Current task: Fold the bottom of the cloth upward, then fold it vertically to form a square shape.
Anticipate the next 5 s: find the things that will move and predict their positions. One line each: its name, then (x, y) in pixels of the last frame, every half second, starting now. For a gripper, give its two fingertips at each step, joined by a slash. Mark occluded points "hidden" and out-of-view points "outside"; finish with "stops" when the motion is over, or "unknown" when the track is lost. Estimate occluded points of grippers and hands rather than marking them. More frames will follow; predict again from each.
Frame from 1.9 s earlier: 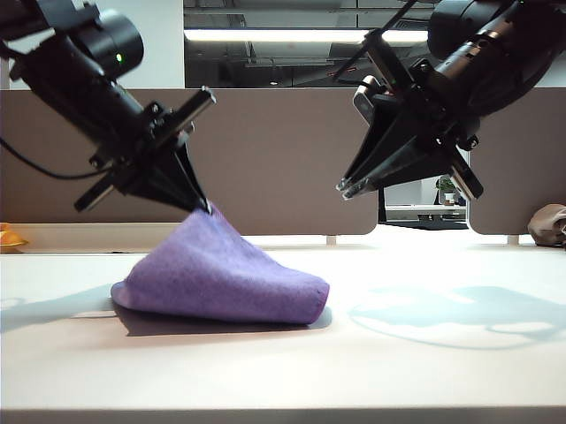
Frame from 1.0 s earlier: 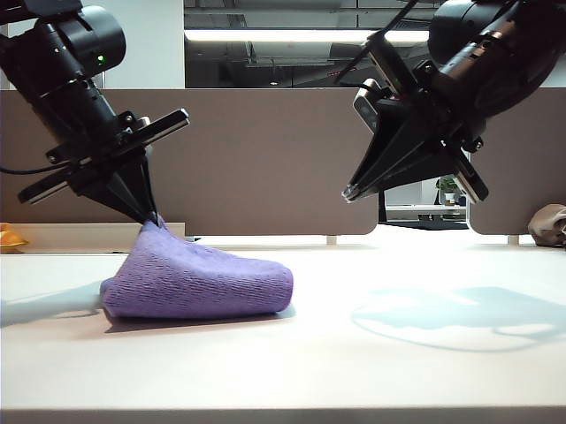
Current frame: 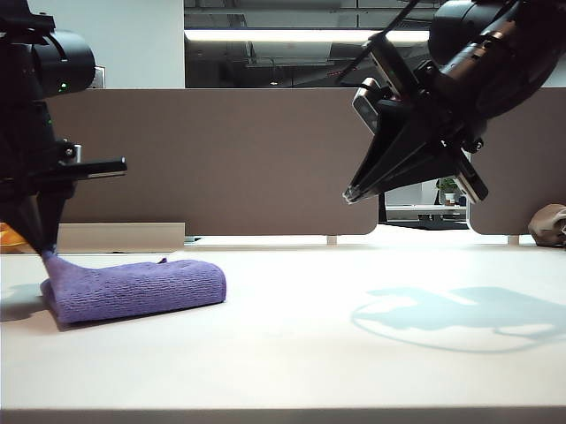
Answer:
purple cloth: (133, 289) (125, 290) (121, 291) (121, 291) (171, 300) (260, 316) (266, 316) stops
robot's left gripper: (59, 261)/(62, 261) (49, 260)/(75, 256) (72, 250)/(107, 241) (101, 285)/(115, 280) (147, 308)/(163, 300) (241, 314)/(256, 304) (258, 225)/(267, 218) outside outside outside outside
robot's right gripper: (346, 198)/(348, 201) (347, 199)/(349, 202) (349, 201)/(352, 204) (352, 203)/(354, 206) (353, 204)/(355, 207) (353, 204)/(355, 207) (356, 191)/(359, 194) outside outside stops

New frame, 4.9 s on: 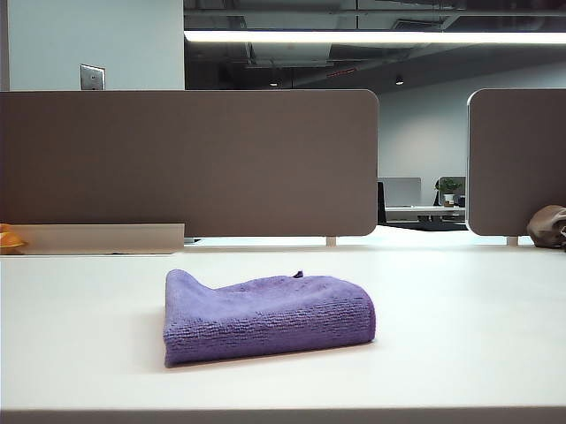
robot's left gripper: outside outside outside outside outside outside (4, 215)/(6, 215) (5, 212)/(7, 212) (2, 183)/(4, 184) outside outside
robot's right gripper: outside (557, 16)/(559, 18) (551, 166)/(553, 167) outside outside outside outside outside outside outside outside

